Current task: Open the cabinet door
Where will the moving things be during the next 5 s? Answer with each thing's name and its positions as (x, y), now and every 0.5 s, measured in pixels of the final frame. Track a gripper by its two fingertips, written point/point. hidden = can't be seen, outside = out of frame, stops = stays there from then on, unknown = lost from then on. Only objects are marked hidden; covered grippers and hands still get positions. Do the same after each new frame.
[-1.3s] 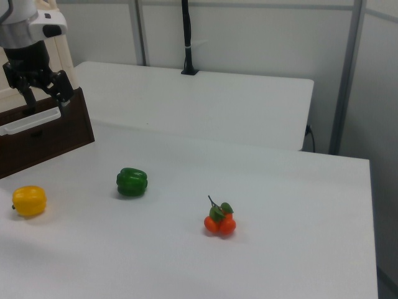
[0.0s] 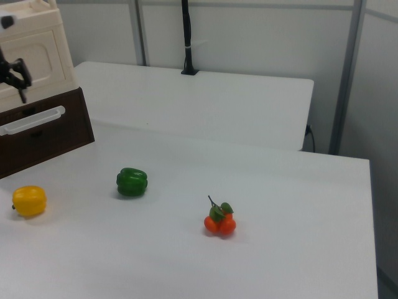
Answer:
cream cabinet door: (22, 65) (22, 65) (22, 65) (22, 65) (22, 65) (22, 66) (23, 67) (24, 69) (32, 71) (47, 72) (63, 70)
gripper: (24, 103)/outside outside outside outside outside outside outside outside (0, 86)/outside (45, 95)/(43, 95) (77, 87)/(75, 88)

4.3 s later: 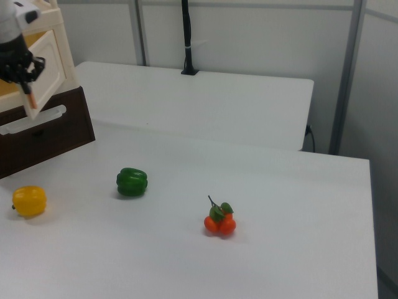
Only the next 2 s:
cream cabinet door: (42, 73) (57, 70) (72, 68) (76, 67) (78, 67)
gripper: (28, 92)/(27, 92) (67, 90)/(65, 90) (90, 83)/(88, 83) (117, 78)/(101, 80) (121, 103)/(90, 102)

